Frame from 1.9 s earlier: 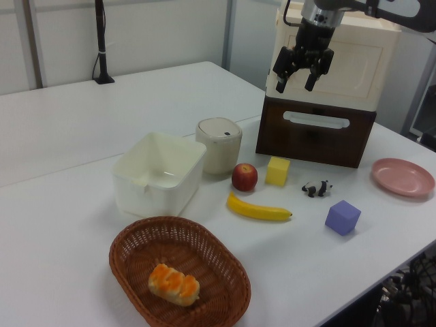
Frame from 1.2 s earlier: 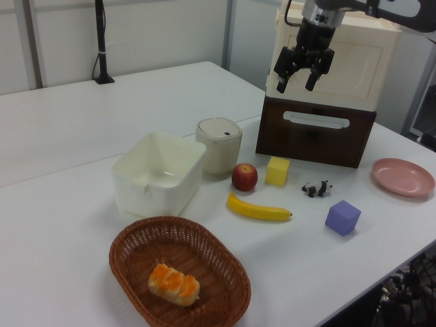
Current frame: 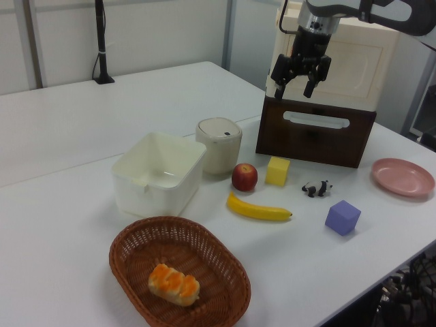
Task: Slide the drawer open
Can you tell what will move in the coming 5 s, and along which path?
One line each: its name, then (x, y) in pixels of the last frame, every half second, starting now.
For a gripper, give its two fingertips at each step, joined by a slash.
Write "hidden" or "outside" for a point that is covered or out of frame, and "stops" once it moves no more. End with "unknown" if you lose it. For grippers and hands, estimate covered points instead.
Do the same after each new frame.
gripper: (306, 96)/(279, 98) (305, 97)/(278, 99) (311, 97)/(283, 98) (319, 93)/(307, 104) (326, 96)/(325, 111) (318, 103)/(317, 120) (310, 110)/(309, 128) (310, 115)/(309, 134) (316, 115)/(315, 133) (319, 116)/(318, 134) (319, 119)/(317, 138)

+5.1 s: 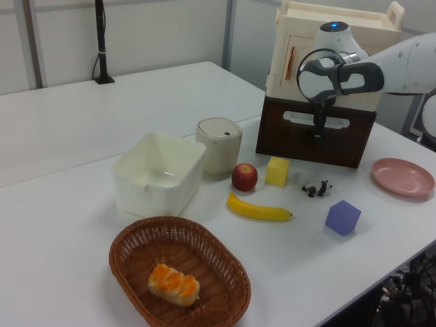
dark brown drawer with white handle: (317, 125) (317, 125) (317, 125) (317, 125) (317, 125) (317, 127) (316, 128) (312, 129) (310, 130) stops
gripper: (318, 120)/(317, 139) (318, 122)/(317, 141) (317, 125)/(317, 141) (317, 126)/(317, 141) (317, 127)/(316, 142) (312, 131)/(311, 145) (311, 133)/(311, 147) (306, 136)/(307, 150) (302, 138)/(302, 152) (301, 140)/(303, 154) (302, 143)/(303, 157)

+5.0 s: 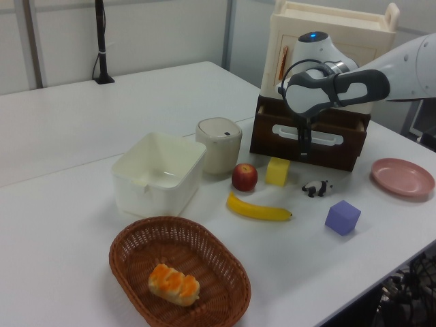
gripper: (302, 143)/(303, 157) (302, 143)/(303, 158) (302, 142)/(305, 161) (305, 141)/(308, 160) (305, 143)/(307, 158) (304, 144)/(305, 152) (303, 144)/(306, 161) (301, 133)/(303, 151) (300, 121)/(302, 140) (308, 107)/(307, 122) (313, 114)/(290, 122)

